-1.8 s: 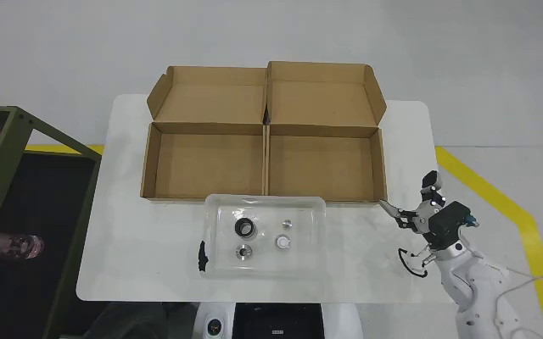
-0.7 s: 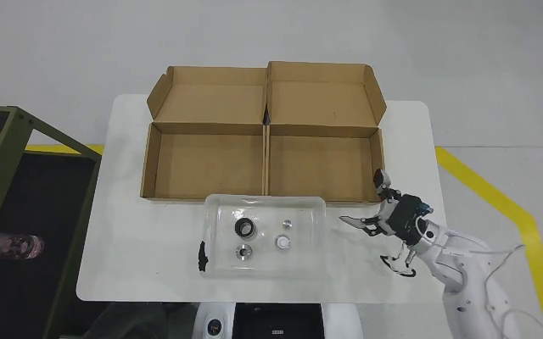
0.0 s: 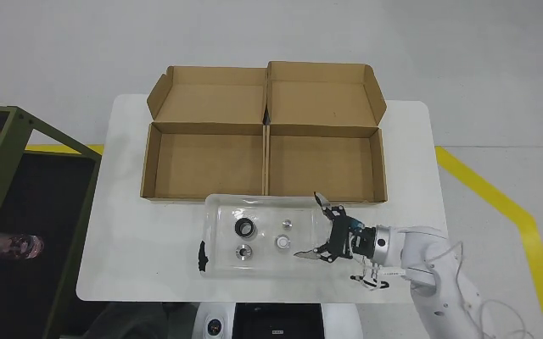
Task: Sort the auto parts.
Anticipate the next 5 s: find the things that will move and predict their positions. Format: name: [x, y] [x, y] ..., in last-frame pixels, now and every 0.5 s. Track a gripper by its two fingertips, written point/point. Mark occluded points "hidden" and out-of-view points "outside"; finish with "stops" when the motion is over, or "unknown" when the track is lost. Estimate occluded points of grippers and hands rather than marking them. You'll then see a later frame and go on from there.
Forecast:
white spray bottle: [283, 242] [283, 242] [283, 242] [282, 242] [280, 241] [276, 224] [299, 177] [305, 151] [303, 136] [297, 142] [294, 148]
robot's right gripper: [295, 258]/[310, 196] [276, 274]/[285, 212] [274, 266]/[279, 223] [275, 253]/[278, 229] [270, 249]/[272, 231] [268, 234]/[271, 213] [292, 183]/[298, 164] [304, 144]/[313, 131] [294, 136]/[305, 125] [288, 143]/[298, 133] [285, 151]/[295, 140]

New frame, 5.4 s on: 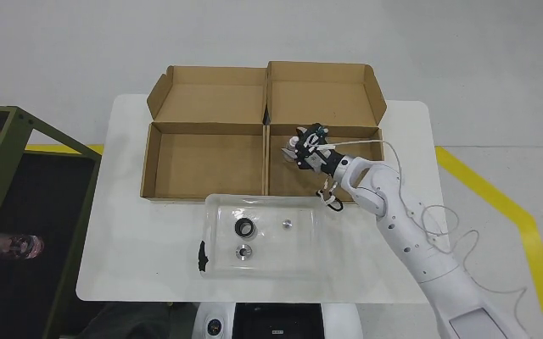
small metal fitting: [287, 225] [287, 225] hidden hidden [287, 225] [287, 225] hidden hidden [275, 222] [268, 213] [275, 195]
robot's right gripper: [281, 152]/[296, 132] [281, 151]/[298, 122] [266, 206]/[279, 161] [269, 245]/[273, 200] [277, 245]/[279, 205] [281, 242]/[282, 208] [285, 236]/[284, 212] [282, 230]/[282, 220] [269, 231]/[269, 221] [262, 218]/[264, 207] [269, 201]/[272, 189]

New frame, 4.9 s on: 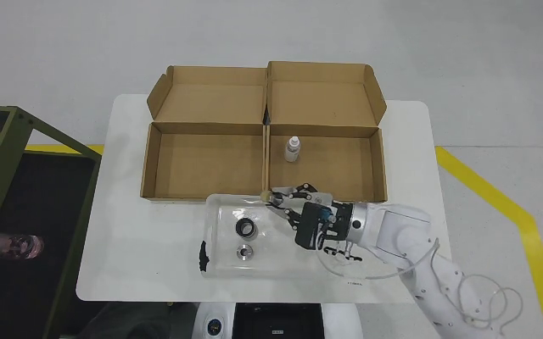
small metal fitting: [272, 198] [287, 181] hidden hidden hidden hidden [311, 162] stops
robot's right gripper: [266, 204]/[270, 192] [281, 187]/[285, 175] [289, 173]/[293, 163] [297, 169]/[300, 160] [304, 167]/[307, 159] [302, 170]/[310, 151] [300, 166]/[310, 143] [269, 202]/[276, 175] [244, 235]/[247, 207] [243, 246]/[245, 211] [245, 242]/[247, 206]

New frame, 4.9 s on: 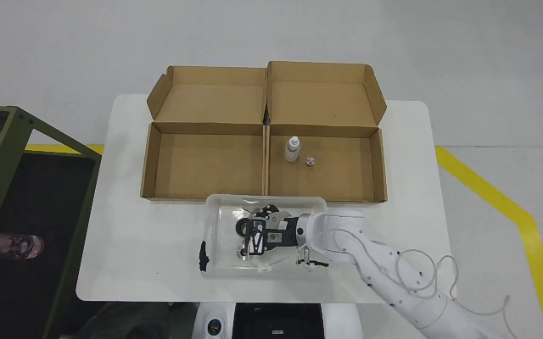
black cylindrical sleeve: [246, 228] [245, 226] [243, 225] [239, 225] [234, 223] [233, 212] [235, 194] [234, 172] [235, 156] [238, 149] [238, 151]
robot's right gripper: [245, 245]/[248, 206] [242, 239]/[244, 208] [240, 238]/[242, 209] [234, 238]/[236, 213] [229, 238]/[231, 211] [227, 230]/[229, 201] [228, 210]/[232, 180] [225, 187]/[231, 159] [228, 167]/[236, 143] [231, 160]/[239, 138] [234, 159]/[241, 139]

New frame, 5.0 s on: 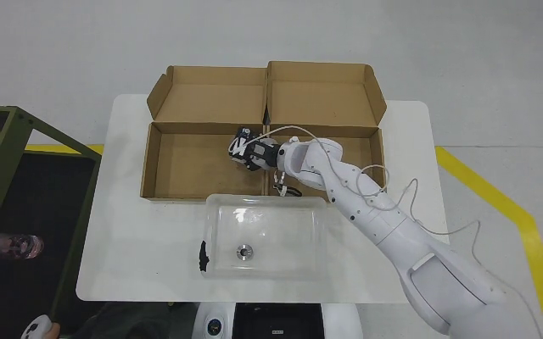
white handheld controller: [36, 329] [38, 331] [31, 333] [15, 337] hidden hidden hidden hidden hidden hidden hidden
robot's right gripper: [234, 159]/[241, 139] [234, 160]/[242, 140] [233, 159]/[241, 137] [226, 160]/[234, 136] [214, 179]/[219, 151] [222, 230]/[223, 197] [233, 259]/[231, 227] [240, 266]/[237, 234] [243, 266]/[240, 235] [240, 265]/[238, 237] [234, 257]/[233, 242]

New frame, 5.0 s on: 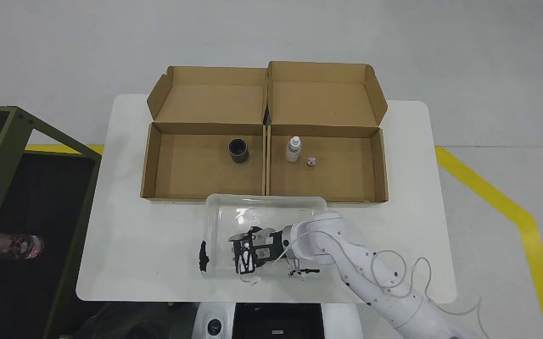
silver flanged bushing: [239, 250] [239, 228] [239, 205] [239, 184] [236, 170] [227, 167] [224, 166] hidden hidden hidden hidden
robot's right gripper: [234, 257]/[233, 242] [224, 240]/[225, 222] [223, 216]/[227, 197] [229, 186]/[237, 168] [222, 173]/[231, 157] [214, 174]/[222, 159] [215, 171]/[221, 156] [219, 175]/[223, 161] [224, 180]/[227, 166] [228, 182]/[231, 168] [224, 186]/[228, 163]

